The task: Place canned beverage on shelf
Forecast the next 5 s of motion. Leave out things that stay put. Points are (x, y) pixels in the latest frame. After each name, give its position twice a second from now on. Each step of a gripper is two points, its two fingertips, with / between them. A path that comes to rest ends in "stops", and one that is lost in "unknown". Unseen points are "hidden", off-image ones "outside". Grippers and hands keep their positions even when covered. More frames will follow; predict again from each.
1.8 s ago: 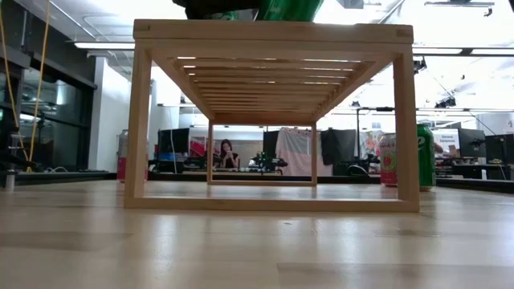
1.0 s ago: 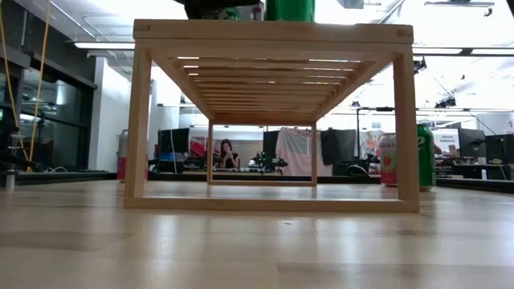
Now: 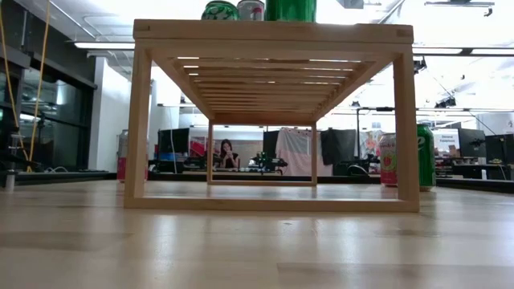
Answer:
green Sprite can: (291, 8) (291, 8) (291, 8) (291, 8) (288, 8) (288, 8) (287, 8) (277, 11) (262, 18) stops
robot's right gripper: outside outside outside/(385, 6) (325, 1)/(337, 32) outside/(313, 21) outside/(289, 30) outside/(286, 23) (265, 6)/(278, 28) (247, 20)/(263, 36) (248, 22)/(265, 37) (245, 17)/(267, 37)

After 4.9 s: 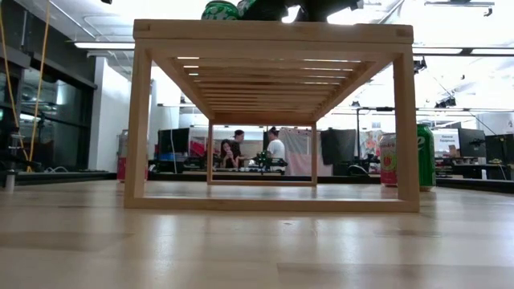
green Sprite can: (418, 157) (418, 157) (418, 157) (418, 157) (418, 157) (418, 157) (420, 149) (393, 69) (350, 18) (312, 16) (310, 17)
robot's right gripper: (244, 17)/(267, 37) (267, 12)/(285, 32) (333, 29)/(348, 47) (375, 90)/(408, 88) (390, 131)/(429, 129) (389, 144)/(428, 143) (393, 146)/(421, 144) (370, 64)/(391, 69) outside/(336, 14) (293, 5)/(310, 20) (291, 10)/(308, 24)

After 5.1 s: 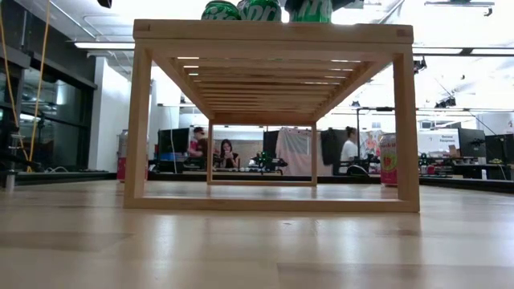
pink can with lime graphic: (394, 160) (394, 160) (394, 160) (394, 160) (394, 160) (394, 160) (394, 160) (394, 160) (396, 159) (401, 107) (389, 65)
robot's right gripper: (290, 10)/(308, 24) (283, 2)/(305, 21) outside outside/(343, 5) (373, 25)/(400, 30) (377, 101)/(410, 108) (377, 126)/(410, 132) (378, 144)/(410, 146) (381, 154)/(409, 154) (383, 112)/(406, 105) (367, 56)/(388, 56)

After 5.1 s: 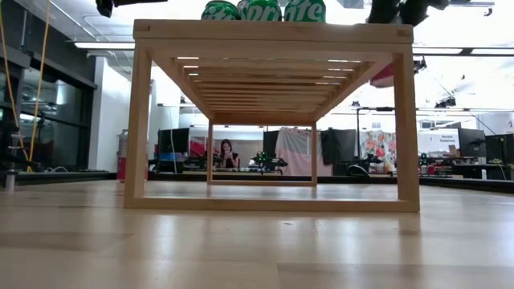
pink can with lime graphic: (386, 58) hidden hidden (255, 2) (235, 2) (226, 1) stops
robot's left gripper: outside outside outside outside outside outside outside outside outside outside (166, 19)/(167, 19)
robot's right gripper: (367, 44)/(386, 47) outside outside outside outside outside outside outside/(236, 0) outside outside outside

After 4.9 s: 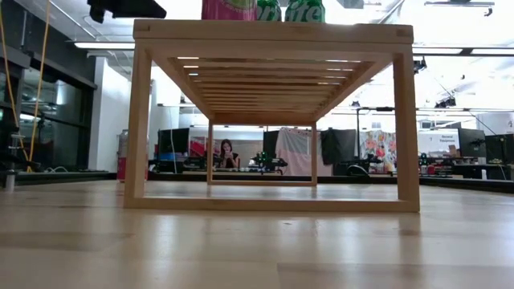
red and silver can: (133, 157) (133, 157) (133, 157) (133, 157) (133, 157) (131, 120) (129, 60) (128, 11) hidden hidden hidden
robot's left gripper: (166, 14)/(166, 14) (161, 66)/(166, 66) (133, 101)/(153, 101) (123, 123)/(148, 124) (125, 137)/(150, 140) (122, 149)/(145, 154) (114, 102)/(132, 103) (140, 10)/outside outside outside outside
robot's right gripper: outside outside (364, 9)/(389, 18) (361, 6)/(385, 17) stops

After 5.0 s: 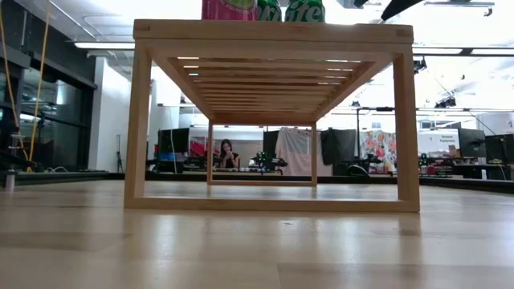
robot's right gripper: (358, 5)/(383, 19) (358, 5)/(383, 19) (358, 4)/(382, 19) (358, 4)/(382, 19) outside outside (404, 23)/(411, 30) outside/(368, 4) outside/(317, 6) outside/(298, 6) outside/(299, 3)

